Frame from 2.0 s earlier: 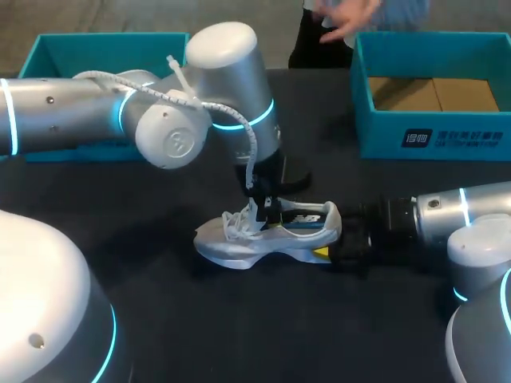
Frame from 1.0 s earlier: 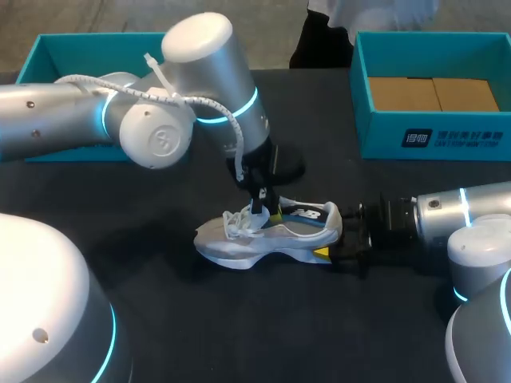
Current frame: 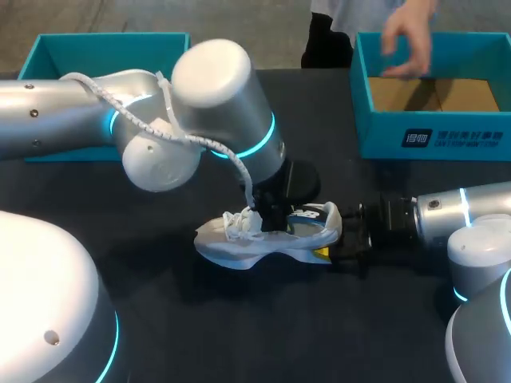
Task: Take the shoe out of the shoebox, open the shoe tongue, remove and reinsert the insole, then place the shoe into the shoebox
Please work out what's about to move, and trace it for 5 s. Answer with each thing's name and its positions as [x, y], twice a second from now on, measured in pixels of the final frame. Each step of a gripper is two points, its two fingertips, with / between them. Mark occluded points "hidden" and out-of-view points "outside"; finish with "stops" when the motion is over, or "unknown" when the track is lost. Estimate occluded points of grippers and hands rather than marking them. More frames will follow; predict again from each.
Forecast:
blue and black insole: [273, 227] [273, 227] hidden hidden hidden [275, 225] [279, 217] [296, 212] [318, 207] [330, 209] [342, 210]
robot's left gripper: [287, 211]/[285, 227] [298, 208]/[296, 226] [307, 209]/[305, 229] [305, 207]/[305, 225] [305, 205]/[304, 222] [306, 213]/[306, 216] [306, 203]/[306, 206] [322, 203]/[322, 205] [352, 195]/[352, 197] [384, 194]/[384, 197] [386, 191]/[386, 193]

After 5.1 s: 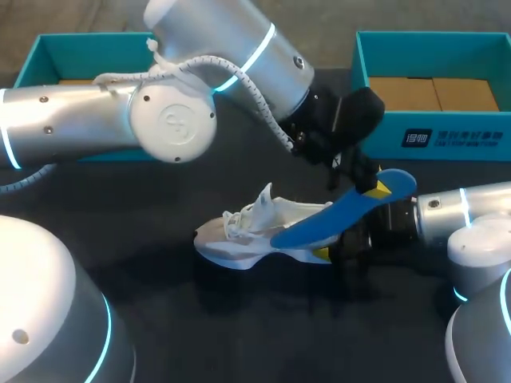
blue and black insole: [345, 210] [350, 186] [355, 162] [357, 145] [357, 131] [358, 116] [346, 114] [335, 113] [324, 114] [319, 127] [316, 135]
robot's left gripper: [386, 191]/[386, 193] [389, 159]/[390, 161] [386, 118]/[386, 120] [382, 83]/[383, 83] [384, 66]/[384, 66] [377, 40]/[377, 40] [359, 32]/[359, 31] [352, 24]/[351, 23] [351, 29]/[351, 28] [350, 47]/[350, 46] [343, 62]/[343, 61]

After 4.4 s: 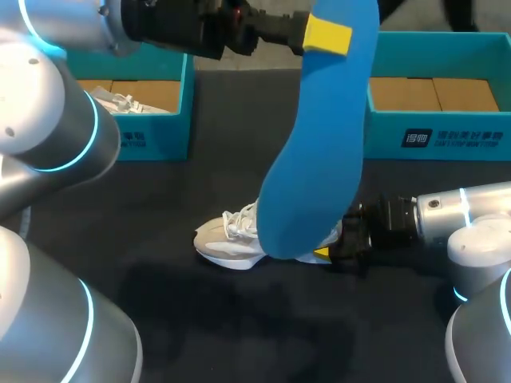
blue and black insole: [319, 125] [316, 134] [314, 142] stops
robot's left gripper: [351, 41]/[350, 40] [345, 61]/[345, 60] [342, 63]/[342, 63] stops
robot's right gripper: [313, 251]/[315, 223] [313, 251]/[315, 223] [313, 251]/[315, 223] [317, 253]/[320, 220] [329, 247]/[329, 213] [336, 238]/[335, 203] [331, 229]/[329, 194] [325, 221]/[324, 189] [324, 227]/[324, 194] [316, 224]/[316, 191] [309, 216]/[307, 183]

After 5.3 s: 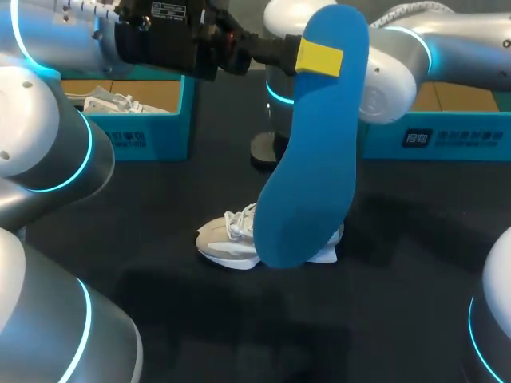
white and beige sneaker: [270, 233] [270, 233] [270, 233] [270, 233] [271, 231] [271, 220] [267, 207] [264, 204] [269, 211] [275, 218] [278, 222]
robot's right gripper: [302, 216]/[299, 183] [295, 223]/[293, 190] [291, 228]/[288, 199] [293, 224]/[293, 215] [297, 222]/[297, 220] [299, 208]/[299, 207] [298, 205]/[298, 204] [287, 211]/[288, 211] [286, 227]/[287, 227] [290, 233]/[292, 233] [299, 242]/[301, 242]

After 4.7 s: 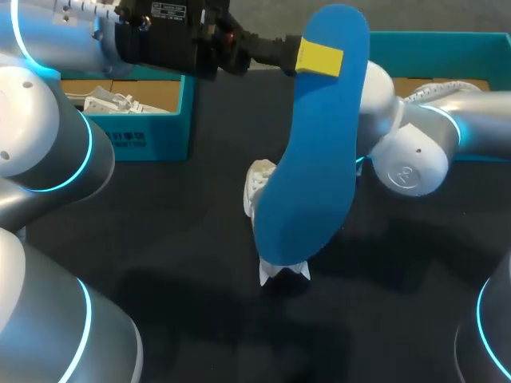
robot's right gripper: [295, 236]/[296, 236] [301, 243]/[302, 243] [287, 233]/[310, 232] [286, 224]/[328, 220] [304, 218]/[345, 213] [308, 211]/[348, 208] [332, 194]/[368, 203] [351, 181]/[375, 197] [350, 170]/[369, 189] [353, 162]/[365, 182] [355, 160]/[364, 182]

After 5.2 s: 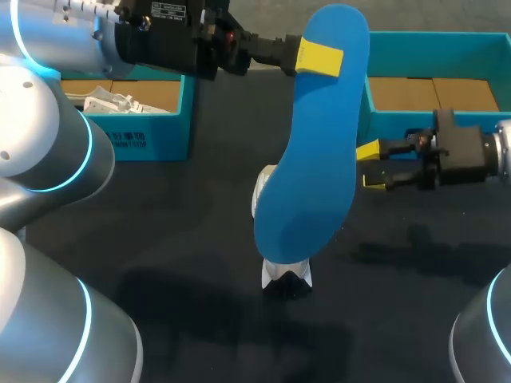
blue and black insole: [313, 140] [313, 140] [292, 79] [276, 18] [277, 14] [271, 22] [262, 64] [258, 74] [272, 89] [263, 112] [247, 148]
robot's left gripper: [342, 64]/[342, 63] [342, 64]/[342, 63] outside outside outside outside [258, 55]/[256, 59] [259, 70]/[258, 73] [271, 105]/[270, 107] [256, 140]/[255, 142] [237, 174]/[237, 176]

